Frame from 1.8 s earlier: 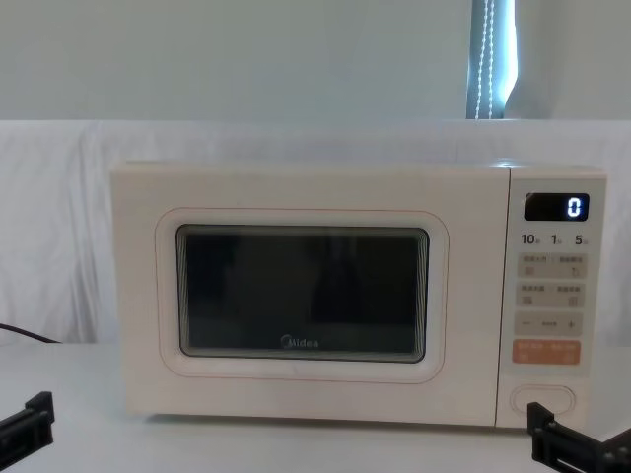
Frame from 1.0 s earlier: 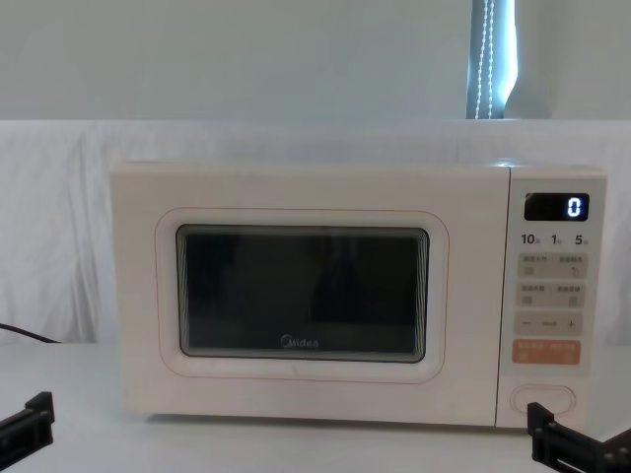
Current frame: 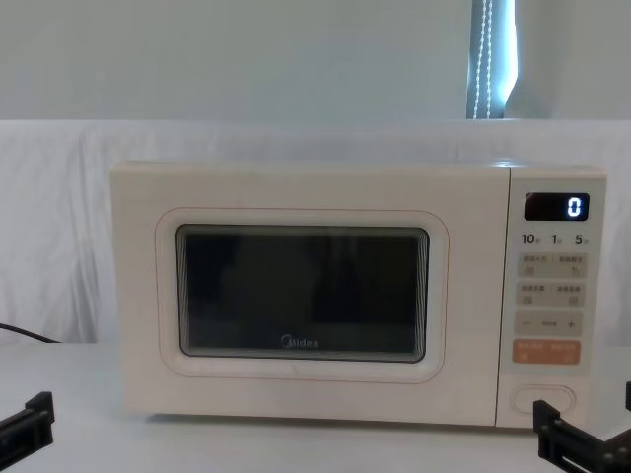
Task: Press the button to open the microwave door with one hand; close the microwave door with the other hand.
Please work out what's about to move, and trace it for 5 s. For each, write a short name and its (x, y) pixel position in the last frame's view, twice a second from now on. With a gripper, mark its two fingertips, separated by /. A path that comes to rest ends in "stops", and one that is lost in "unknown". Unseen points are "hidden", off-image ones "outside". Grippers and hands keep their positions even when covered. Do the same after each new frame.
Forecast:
right gripper: (541, 414)/(629, 395) (565, 410)/(613, 400) (577, 405)/(604, 400) (580, 400)/(600, 396) (581, 395)/(594, 393) (552, 391)/(563, 389) (529, 389)/(540, 386) (525, 391)/(535, 389) (529, 397)/(539, 395) (544, 398)/(555, 397) (557, 403)/(567, 401)

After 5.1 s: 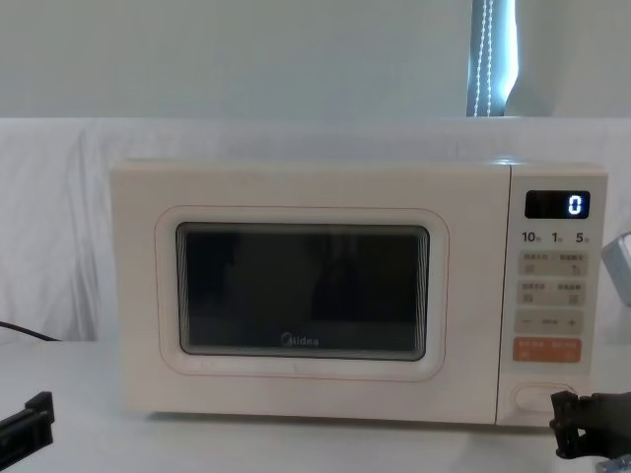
cream microwave door with window: (309, 294) (309, 294) (309, 294) (309, 294) (309, 294) (309, 294) (309, 294) (309, 294) (246, 320) (197, 337) (167, 338)
right gripper: (556, 406)/(567, 403) (550, 404)/(561, 402) (546, 404)/(557, 402) (546, 403)/(556, 401) (544, 403)/(555, 401) (543, 401)/(553, 400) (542, 399)/(552, 397) (541, 396)/(551, 395) (545, 396)/(555, 395) (547, 396)/(558, 395) outside

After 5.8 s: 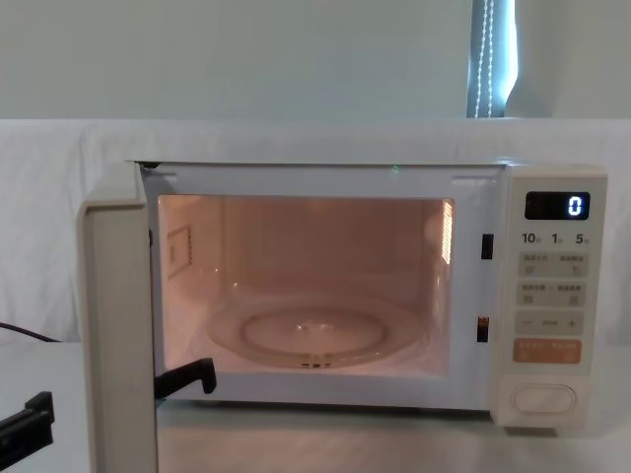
left gripper: (44, 406)/(0, 399) (44, 406)/(0, 399) (44, 406)/(0, 399) (41, 406)/(0, 399) (33, 406)/(0, 399) (25, 405)/(0, 398) (20, 405)/(0, 398) outside outside outside (5, 266)/(0, 266)

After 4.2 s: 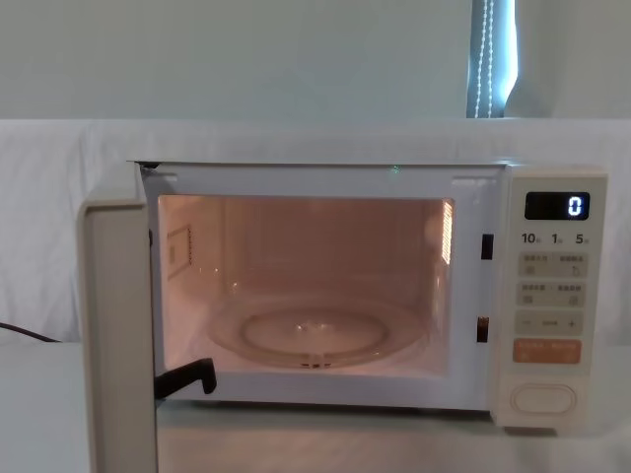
cream microwave door with window: (119, 340) (119, 340) (119, 340) (164, 338) (208, 335) (252, 333) (287, 323) (306, 314) (313, 305) (314, 301) (313, 297)
left gripper: outside outside (5, 266)/(0, 266) (79, 246)/(72, 246) (152, 225)/(143, 226) (226, 205)/(215, 206) (279, 191)/(269, 191) (308, 190)/(299, 191) (319, 196)/(312, 196) (326, 201)/(317, 201) (324, 203)/(315, 202)

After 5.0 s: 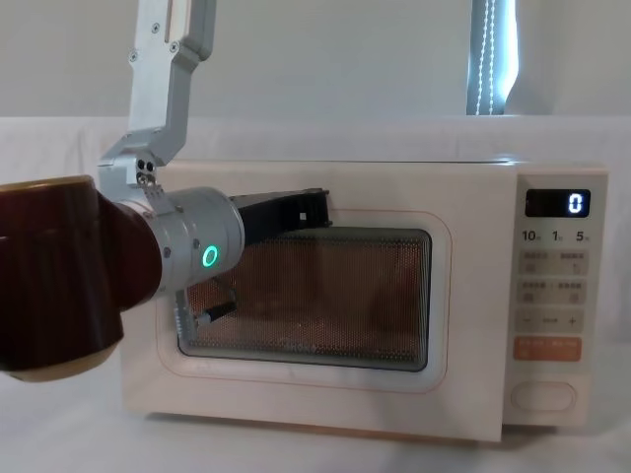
left gripper: (324, 203)/(315, 202) (337, 203)/(328, 202) (339, 202)/(331, 201) (336, 205)/(327, 204) (334, 208)/(325, 206) (336, 201)/(327, 200) (327, 172)/(318, 172) (288, 205)/(246, 203) (249, 238)/(174, 233) (193, 308)/(109, 296) (175, 333)/(84, 327)

